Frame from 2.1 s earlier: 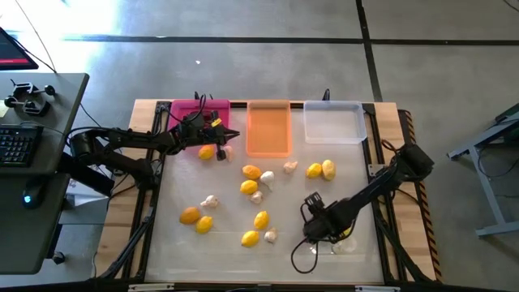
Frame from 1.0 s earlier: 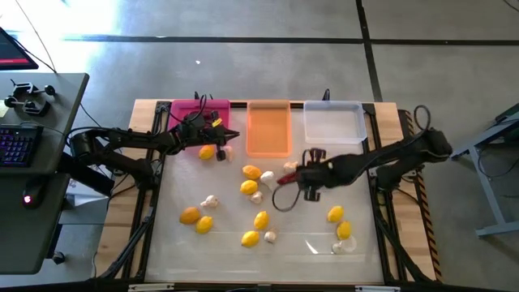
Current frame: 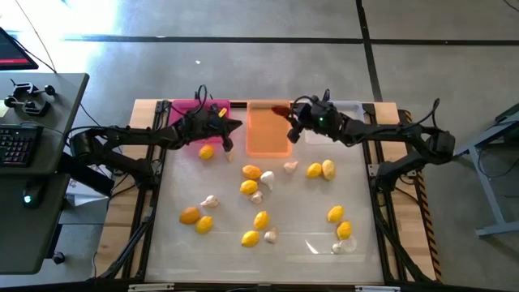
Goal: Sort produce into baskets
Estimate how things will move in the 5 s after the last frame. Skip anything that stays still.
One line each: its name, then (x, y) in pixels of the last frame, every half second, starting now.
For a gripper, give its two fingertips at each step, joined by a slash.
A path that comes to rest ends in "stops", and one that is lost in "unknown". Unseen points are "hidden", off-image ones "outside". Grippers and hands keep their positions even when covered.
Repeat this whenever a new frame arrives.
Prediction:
red chili pepper: (284, 113) (283, 113) (278, 116) (273, 121) (270, 128) (269, 129) (268, 130) (267, 130) (238, 120) (225, 123) (213, 126)
robot's left gripper: (242, 123)/(242, 124) (248, 124)/(249, 128) (249, 120)/(251, 129) (251, 119)/(253, 128) (256, 119)/(258, 133) (265, 122)/(266, 137) (267, 123)/(268, 135) (267, 127)/(267, 132) (241, 115)/(242, 120) (206, 115)/(209, 119) (208, 122)/(210, 126)
robot's right gripper: (284, 115)/(287, 111) (283, 117)/(286, 112) (276, 120)/(278, 116) (272, 124)/(274, 119) (268, 131)/(269, 126) (267, 133)/(268, 128) (267, 133)/(268, 128) (267, 134)/(269, 125) (269, 132)/(272, 121) stops

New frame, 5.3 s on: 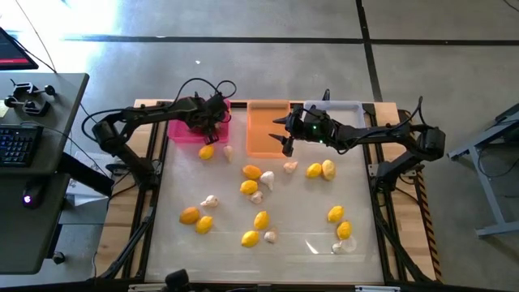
yellow lemon: (314, 170) (314, 170) (314, 170) (314, 170) (314, 170) hidden hidden hidden hidden (292, 142) (331, 120)
robot's left gripper: (206, 121)/(208, 126) (204, 119)/(207, 128) (217, 110)/(220, 115) (230, 127)/(231, 131) (233, 150)/(233, 152) (237, 153)/(237, 153) stops
robot's right gripper: (269, 134)/(273, 122) (269, 134)/(273, 122) (271, 131)/(275, 119) (271, 134)/(275, 123) (272, 141)/(274, 134) (292, 167)/(293, 164) (311, 174)/(311, 161) (313, 179)/(310, 167) (313, 178)/(311, 171) (302, 147)/(304, 140) (333, 109)/(340, 107)

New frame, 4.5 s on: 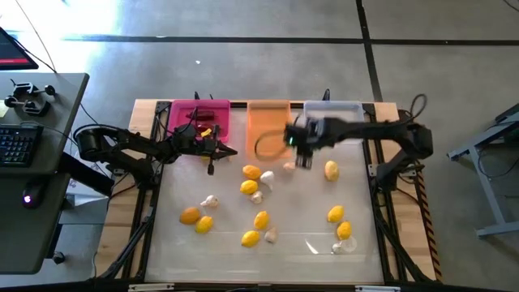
yellow lemon: (292, 142) (331, 120) (347, 111) (348, 111) (350, 113) (351, 116) hidden hidden hidden hidden hidden
robot's left gripper: (237, 153)/(237, 153) (237, 153)/(237, 153) (238, 151)/(238, 151) (238, 151)/(238, 151) (238, 151)/(238, 151) (238, 149)/(238, 149) (236, 142)/(236, 142) (226, 155)/(226, 155) (199, 186)/(200, 191) (185, 203)/(190, 218) (185, 205)/(189, 220)
robot's right gripper: (302, 147)/(304, 140) (333, 109)/(340, 107) (343, 109)/(350, 108) (344, 109)/(351, 108) (343, 112)/(350, 111) (342, 113)/(354, 108) (326, 98)/(333, 95) (314, 98)/(315, 97) (315, 92)/(317, 91) (316, 92)/(318, 91) (312, 98)/(314, 97)

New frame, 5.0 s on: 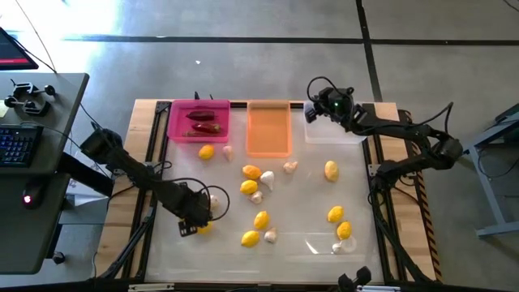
large orange-yellow lemon: hidden hidden (222, 188) (246, 160) (255, 135) (259, 116) (257, 97) (263, 97) (264, 97) (264, 98) (276, 113)
robot's left gripper: (185, 205)/(189, 220) (184, 207)/(186, 219) (210, 189)/(211, 197) (251, 157)/(249, 166) (255, 131)/(255, 139) (259, 113)/(260, 119) (259, 96)/(257, 100) (265, 96)/(263, 100) (267, 100)/(265, 105) (267, 100)/(265, 109) (257, 95)/(258, 108)
robot's right gripper: (312, 98)/(314, 97) (311, 99)/(312, 98) (306, 102)/(307, 101) (291, 110)/(292, 108) (281, 120)/(282, 118) (281, 121)/(282, 119) (273, 127)/(280, 114) (263, 112)/(273, 102) (263, 106)/(272, 97) (266, 103)/(274, 95) (286, 88)/(295, 83)

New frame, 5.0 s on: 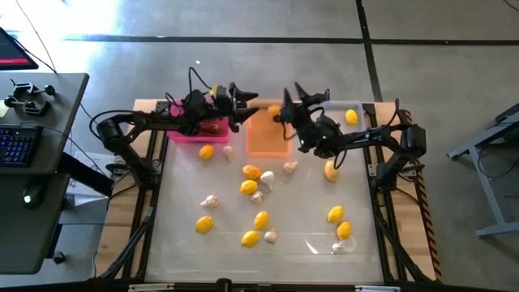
large orange-yellow lemon: (276, 113) (264, 144) (264, 138) (262, 134) (262, 134) hidden (265, 135) (262, 129) (258, 123) (298, 112) (327, 115)
robot's left gripper: (257, 95)/(258, 108) (244, 109)/(244, 121) (242, 114)/(243, 125) stops
robot's right gripper: (286, 88)/(295, 83) (288, 98)/(294, 93) (271, 125)/(274, 118) (265, 145)/(265, 132) (257, 138)/(262, 127) (258, 137)/(261, 125) (261, 142)/(262, 130) (262, 141)/(264, 131) (261, 126)/(264, 119) (305, 111)/(308, 104) (328, 121)/(336, 117)

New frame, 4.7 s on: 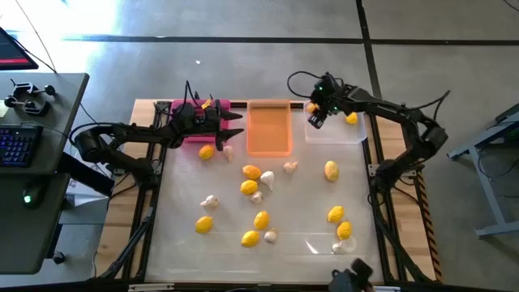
large orange-yellow lemon: (315, 108) (334, 120) (351, 130) stops
robot's left gripper: (243, 117)/(244, 129) (243, 117)/(244, 129) (243, 118)/(244, 129) (243, 118)/(244, 130) (243, 119)/(244, 130) (242, 121)/(243, 132) (235, 130)/(235, 134) (234, 134)/(234, 134) stops
robot's right gripper: (316, 113)/(321, 107) (337, 125)/(344, 122) (349, 130)/(357, 128) (350, 128)/(358, 126) (350, 126)/(362, 122) (345, 118)/(357, 112) (295, 132)/(300, 125) (265, 164)/(267, 157) (253, 175)/(255, 162) (251, 176)/(253, 164) (251, 174)/(252, 167)

